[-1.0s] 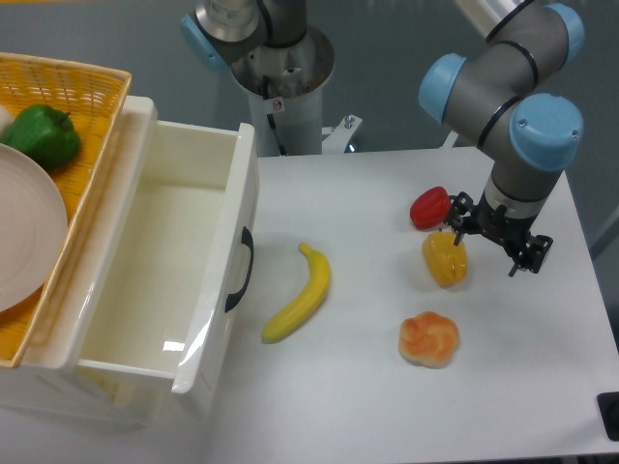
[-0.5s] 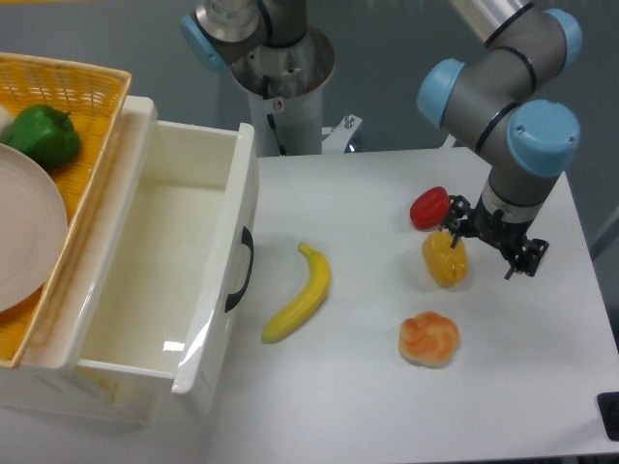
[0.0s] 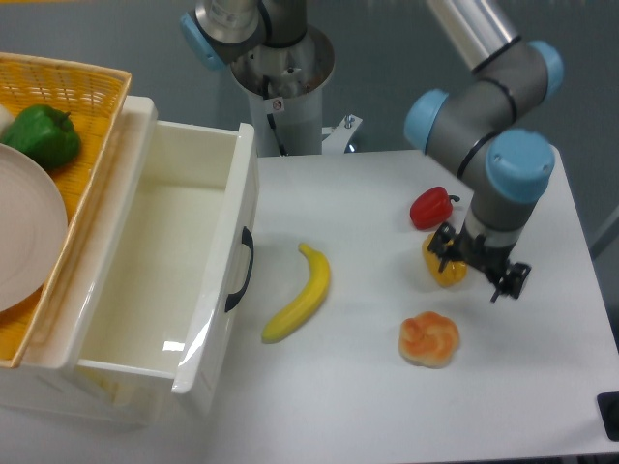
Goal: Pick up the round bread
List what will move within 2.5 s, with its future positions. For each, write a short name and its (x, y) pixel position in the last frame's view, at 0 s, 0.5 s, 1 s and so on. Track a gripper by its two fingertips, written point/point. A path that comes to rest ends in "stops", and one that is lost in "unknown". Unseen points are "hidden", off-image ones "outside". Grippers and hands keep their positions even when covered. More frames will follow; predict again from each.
round bread roll: (428, 339) (428, 339) (428, 339) (434, 340) (455, 332) (495, 313)
gripper: (499, 291)/(450, 264) (469, 327)/(424, 300) (464, 328)/(420, 302) (447, 318)/(447, 318) (467, 308)/(467, 308) (504, 276)/(504, 276)

